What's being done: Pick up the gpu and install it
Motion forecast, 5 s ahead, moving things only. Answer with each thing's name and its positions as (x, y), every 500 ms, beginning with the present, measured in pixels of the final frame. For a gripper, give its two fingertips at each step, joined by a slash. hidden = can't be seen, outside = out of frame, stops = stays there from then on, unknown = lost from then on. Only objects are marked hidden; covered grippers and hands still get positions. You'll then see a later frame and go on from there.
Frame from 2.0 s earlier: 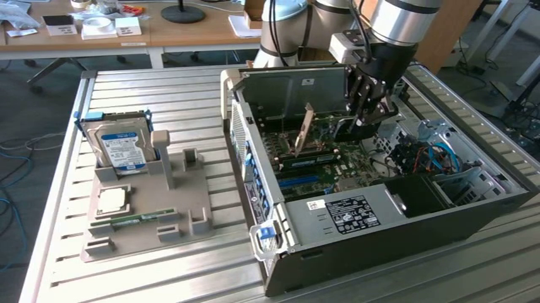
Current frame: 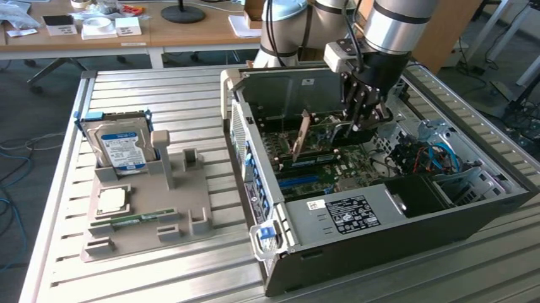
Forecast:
graphics card: (334, 136) (333, 137) (331, 139) (328, 141) (328, 142) stops
gripper: (346, 129)/(350, 136) (345, 130)/(349, 137) (343, 132)/(348, 138) (341, 134)/(345, 141) stops

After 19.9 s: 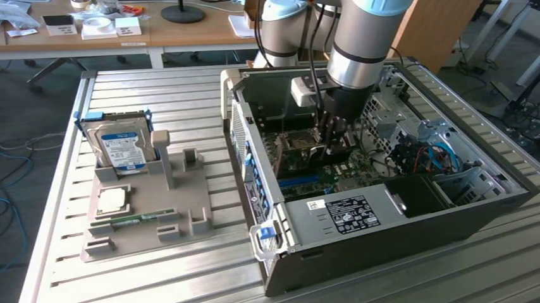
gripper: (322, 151)/(326, 158) (321, 151)/(325, 158) (320, 152)/(324, 159) (319, 153)/(323, 160) (319, 155)/(322, 161) (317, 155)/(321, 162) (317, 157)/(320, 163) stops

